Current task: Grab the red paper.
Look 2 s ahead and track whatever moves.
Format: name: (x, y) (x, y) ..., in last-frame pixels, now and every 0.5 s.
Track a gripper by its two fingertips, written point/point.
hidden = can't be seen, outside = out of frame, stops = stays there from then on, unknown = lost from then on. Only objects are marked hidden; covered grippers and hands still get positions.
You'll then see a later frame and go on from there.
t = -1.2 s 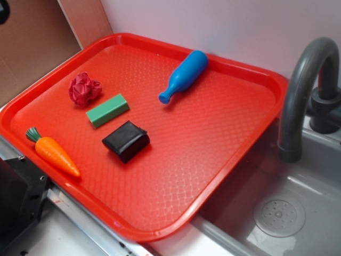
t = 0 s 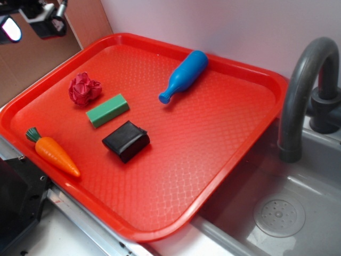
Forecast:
crumpled red paper: (84, 90) (84, 90) (84, 90) (86, 89) (80, 80)
robot's right gripper: (11, 36)/(48, 33) (50, 61)/(86, 59) (62, 77)/(96, 79) (65, 89)/(97, 91) (66, 89)/(89, 91)

